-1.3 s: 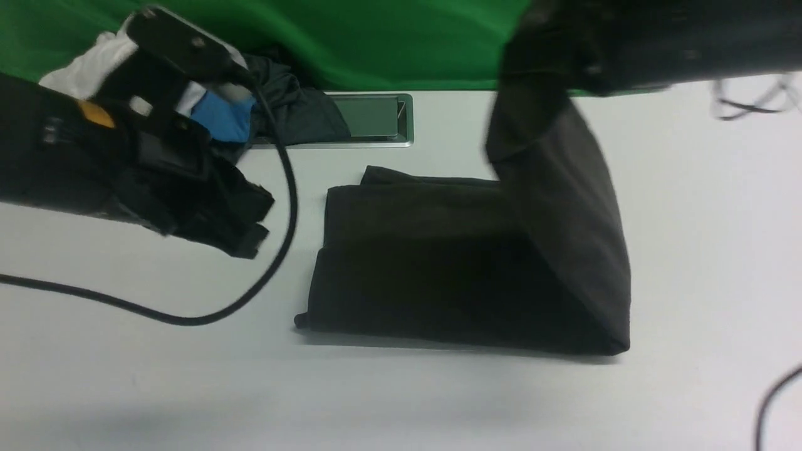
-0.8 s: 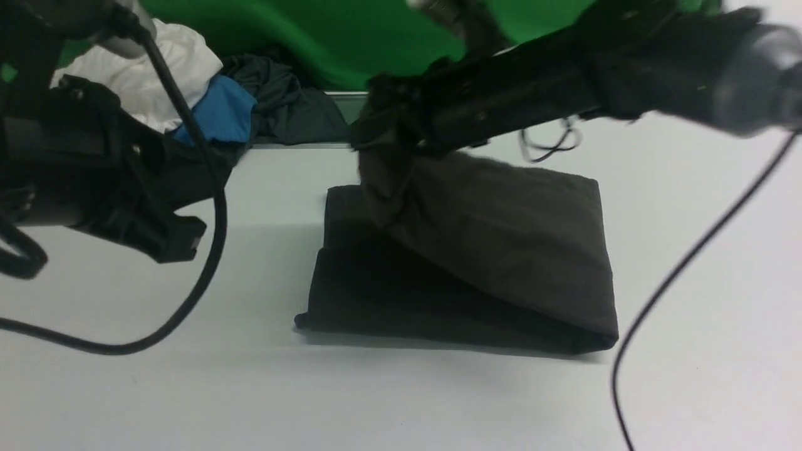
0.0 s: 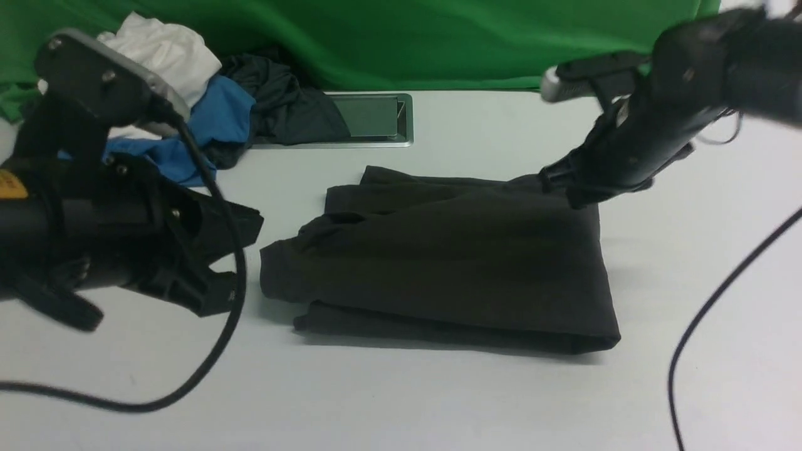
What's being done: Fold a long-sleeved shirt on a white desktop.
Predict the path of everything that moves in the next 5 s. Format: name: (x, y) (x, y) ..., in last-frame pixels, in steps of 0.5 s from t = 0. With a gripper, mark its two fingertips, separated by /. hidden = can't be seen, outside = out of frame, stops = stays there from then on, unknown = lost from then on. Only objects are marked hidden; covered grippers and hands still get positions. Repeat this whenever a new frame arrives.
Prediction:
robot's left gripper: (248, 226)/(250, 227) (133, 301)/(135, 304) (77, 362)/(80, 364) (89, 369)/(92, 371) (87, 368)/(90, 370) (85, 368)/(88, 370) (85, 368)/(88, 370) (85, 368)/(88, 370) (85, 368)/(88, 370) (64, 342)/(68, 344) (69, 390)/(72, 390)
robot's right gripper: (571, 209)/(593, 204) (557, 219)/(573, 215) (704, 203)/(709, 202) (784, 284)/(788, 283) (781, 296)/(791, 294) outside outside outside outside stops

